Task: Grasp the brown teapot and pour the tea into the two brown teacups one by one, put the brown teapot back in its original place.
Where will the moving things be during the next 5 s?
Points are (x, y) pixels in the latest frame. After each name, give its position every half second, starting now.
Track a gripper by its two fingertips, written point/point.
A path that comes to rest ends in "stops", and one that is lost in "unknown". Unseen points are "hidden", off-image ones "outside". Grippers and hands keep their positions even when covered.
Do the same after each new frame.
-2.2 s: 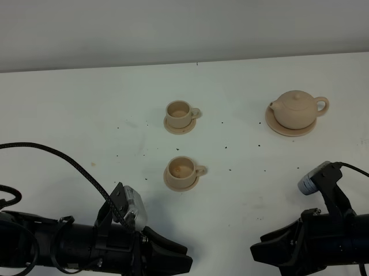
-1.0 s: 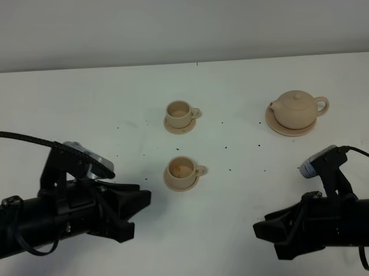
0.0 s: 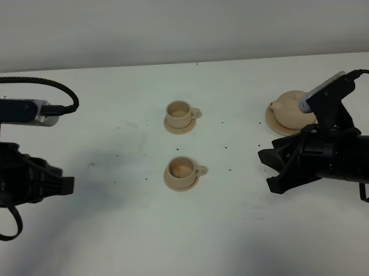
right gripper: (259, 155)/(273, 144) (267, 145)/(282, 134) (262, 118)/(277, 106) (270, 80)/(288, 67) (294, 48)/(313, 38) (299, 32)/(316, 22) (291, 57)/(303, 46) (312, 80)/(317, 70) (321, 96)/(324, 86) (326, 110)/(327, 101) (325, 110)/(326, 100)

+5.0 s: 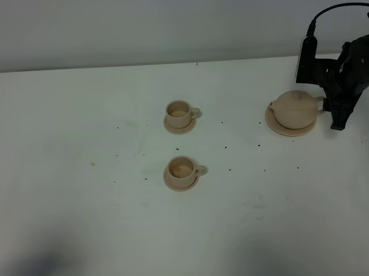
right gripper: (325, 110)/(326, 100) (317, 115)/(318, 105) (317, 121)/(318, 113) (320, 126)/(321, 117) (324, 128)/(312, 118) (326, 129)/(303, 118) (324, 132)/(305, 122) (320, 133)/(311, 125) (316, 129)/(312, 125) (314, 127)/(311, 124) (315, 126)/(312, 123)

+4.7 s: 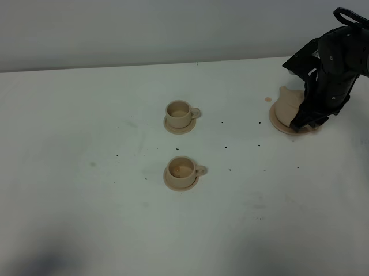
right gripper: (314, 126)/(311, 124) (316, 126)/(312, 123) (318, 129)/(314, 125) (318, 127)/(315, 123) (318, 125)/(315, 121) (318, 124)/(315, 120) (318, 123)/(315, 119) (320, 125)/(317, 121) (320, 124)/(317, 120) (320, 123)/(317, 119) (320, 120)/(317, 116)

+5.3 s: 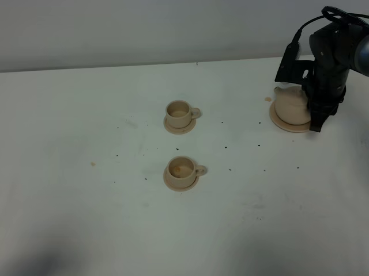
brown teapot: (297, 106) (295, 106) (292, 108) (290, 109) (288, 109) (288, 108) (287, 107) (288, 103) (280, 97) (253, 93) (235, 93)
large brown saucer: (294, 114) (292, 115) (290, 116) (288, 116) (287, 115) (287, 115) (289, 118) stops
right gripper: (319, 119)/(317, 115) (319, 118)/(317, 114) (317, 118)/(315, 114) (314, 120)/(312, 116) (312, 120)/(309, 116) (311, 120)/(308, 116) (310, 118)/(307, 115) (311, 114)/(309, 111) (303, 109)/(301, 106) (276, 105)/(274, 101) (258, 103)/(257, 100)

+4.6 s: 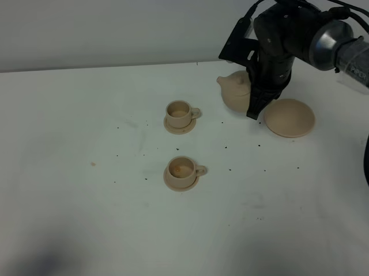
brown teapot: (243, 92) (231, 93) (220, 94) (211, 95) (209, 97) (208, 97) (208, 96) (208, 95) (206, 95) stops
right gripper: (266, 104)/(264, 101) (255, 103)/(254, 99) (245, 101)/(244, 98) (236, 100)/(236, 97) (234, 100)/(234, 96) (234, 97)/(233, 93) (233, 94)/(233, 90) (233, 91)/(232, 87) (231, 89)/(231, 86) stops

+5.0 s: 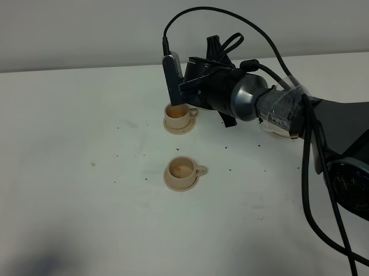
right gripper: (230, 87)/(229, 83) (230, 86)/(229, 82) (229, 84)/(228, 81) (229, 83)/(228, 80) (229, 83)/(228, 79) (228, 82)/(227, 78) (227, 80)/(226, 77) (227, 80)/(226, 76) (230, 78)/(229, 75) stops

